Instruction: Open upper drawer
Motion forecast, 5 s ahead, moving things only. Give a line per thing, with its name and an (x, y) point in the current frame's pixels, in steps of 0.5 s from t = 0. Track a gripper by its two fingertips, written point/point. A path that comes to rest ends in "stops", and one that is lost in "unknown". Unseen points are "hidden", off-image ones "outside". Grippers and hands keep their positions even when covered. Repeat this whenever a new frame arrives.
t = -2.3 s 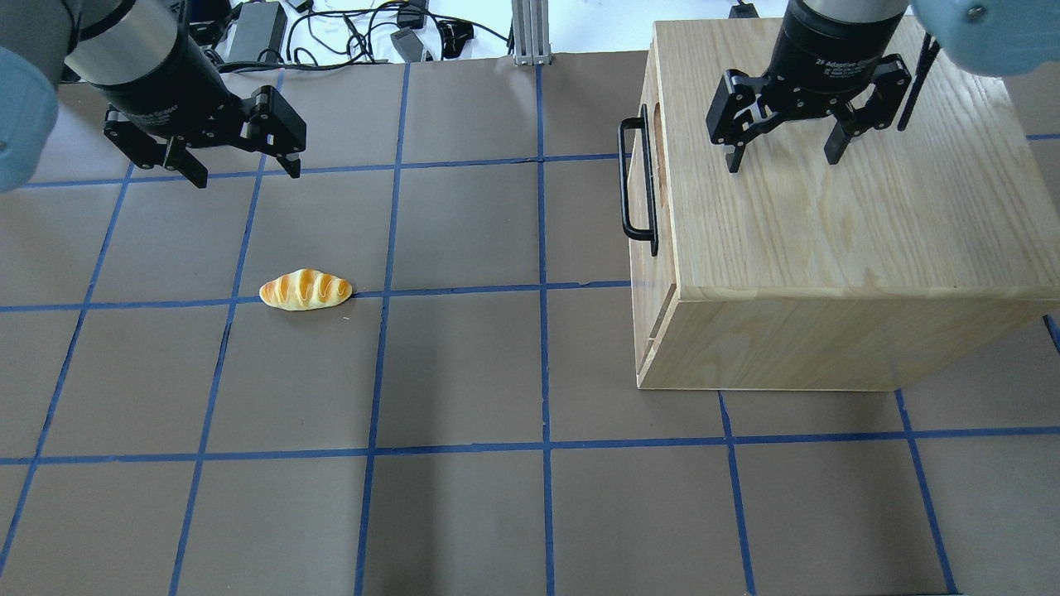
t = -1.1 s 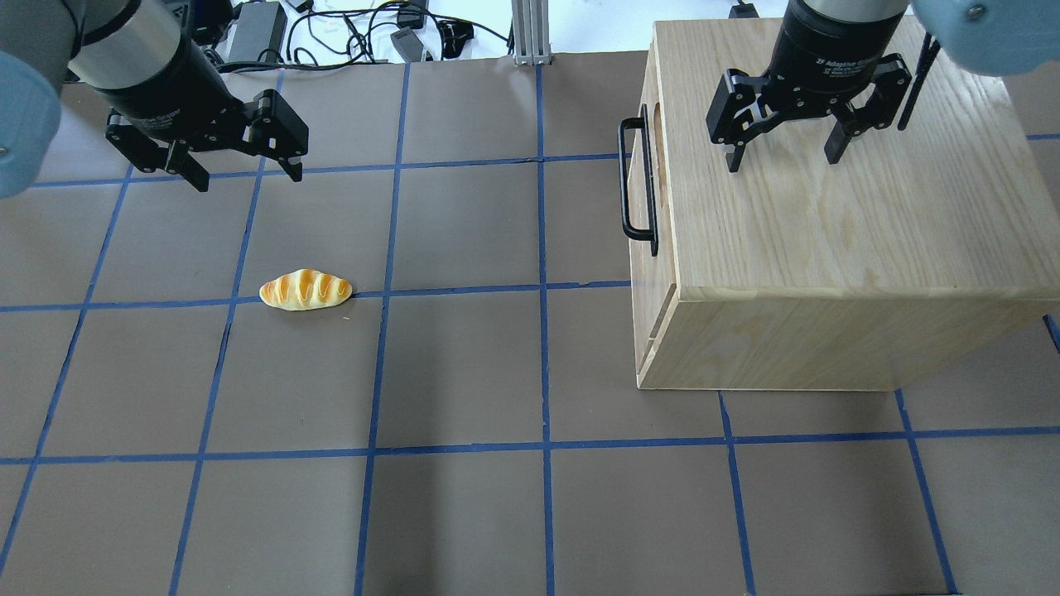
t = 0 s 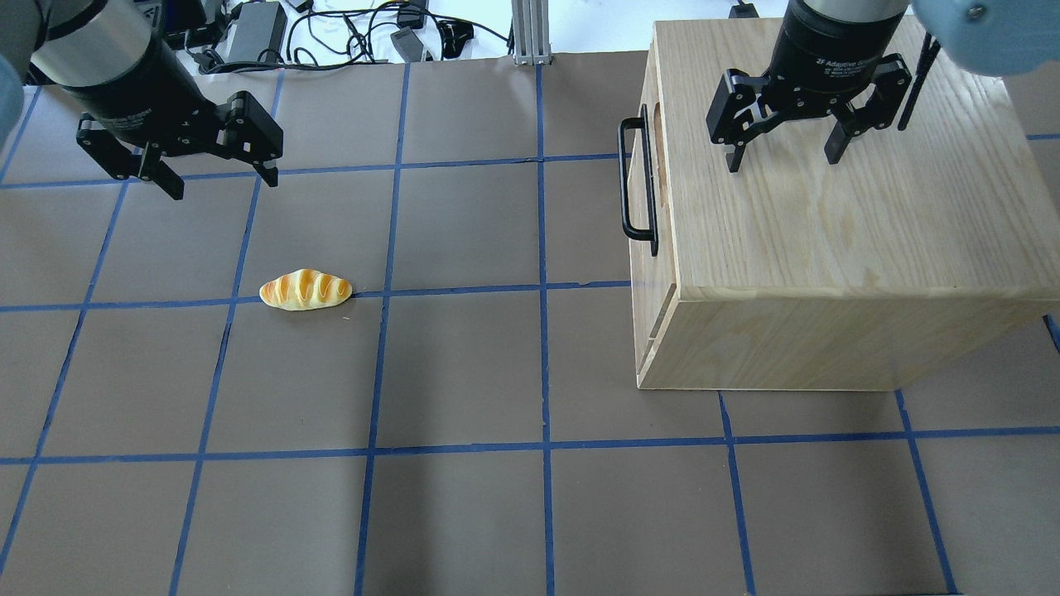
robot's left gripper: (186, 191)/(273, 180) (218, 166)/(301, 150) (325, 146)/(402, 122) (424, 143)/(495, 111) (508, 157)/(577, 123) (550, 178)/(618, 145) (560, 185)/(627, 154) (566, 194)/(634, 164) (566, 200)/(633, 171) (556, 197)/(623, 171) (546, 192)/(614, 167)

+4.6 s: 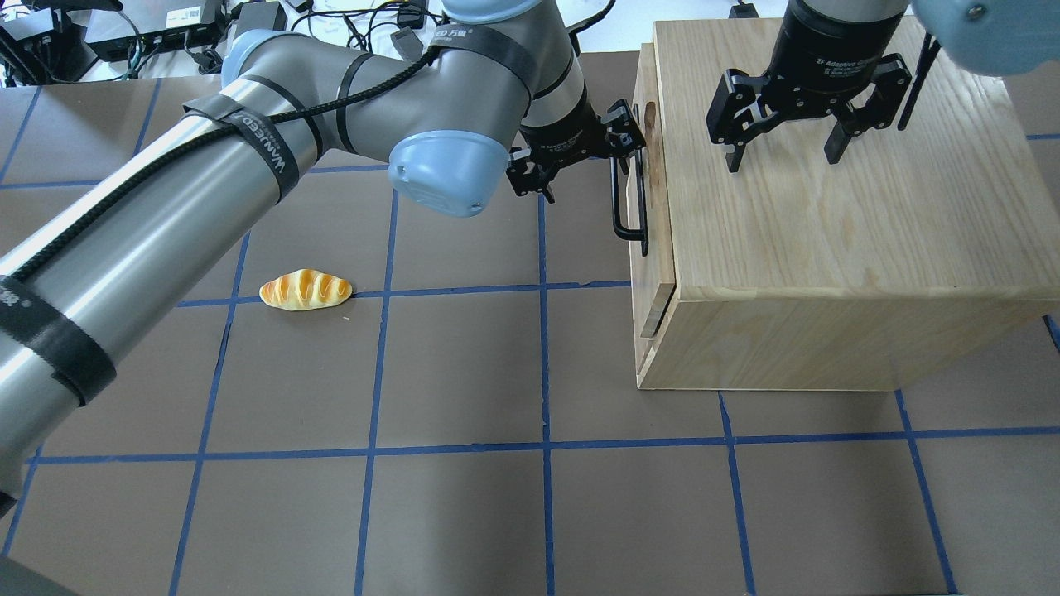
upper wooden drawer with black handle: (793, 187) (779, 187) (764, 187) (743, 187) (724, 187) (711, 187) (702, 187) (692, 187) (686, 187) stops
robot's left gripper: (554, 197)/(620, 171) (544, 191)/(611, 166) (530, 188)/(597, 163) (505, 180)/(570, 152) (486, 175)/(551, 147) (472, 172)/(537, 146) (462, 168)/(527, 144) (450, 166)/(515, 143) (445, 167)/(512, 145) stops

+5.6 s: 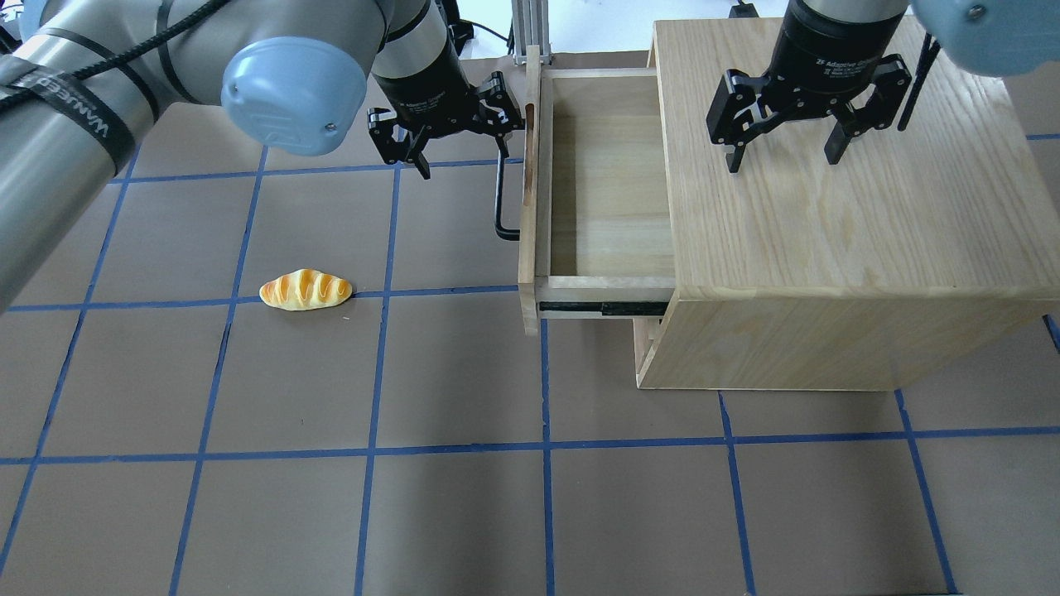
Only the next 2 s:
robot's left gripper: (431, 172)/(502, 153) (368, 155)/(443, 133) (241, 131)/(322, 115) (171, 149)/(257, 139) (164, 161)/(251, 152)

